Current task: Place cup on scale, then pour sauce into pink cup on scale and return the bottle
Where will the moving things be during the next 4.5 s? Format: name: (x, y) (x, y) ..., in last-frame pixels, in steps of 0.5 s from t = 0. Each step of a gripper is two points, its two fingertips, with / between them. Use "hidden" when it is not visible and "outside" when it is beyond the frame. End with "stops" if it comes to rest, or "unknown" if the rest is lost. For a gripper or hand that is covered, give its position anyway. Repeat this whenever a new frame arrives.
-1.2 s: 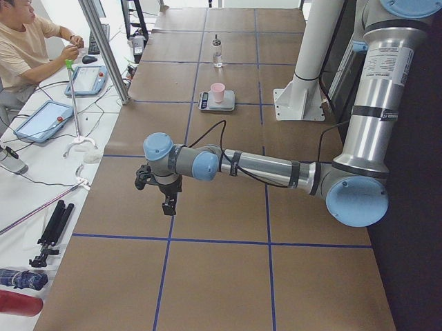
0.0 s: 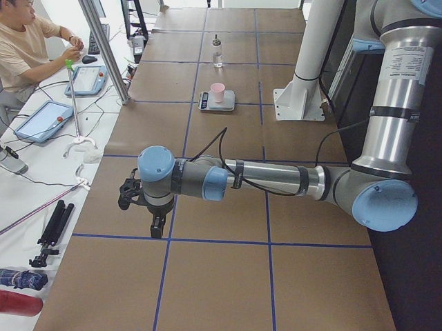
robot's left gripper: (160, 233)/(166, 208) (161, 230)/(167, 205) (161, 230)/(168, 206) (167, 233)/(173, 208) (177, 239)/(182, 215) (181, 240)/(187, 215) stops

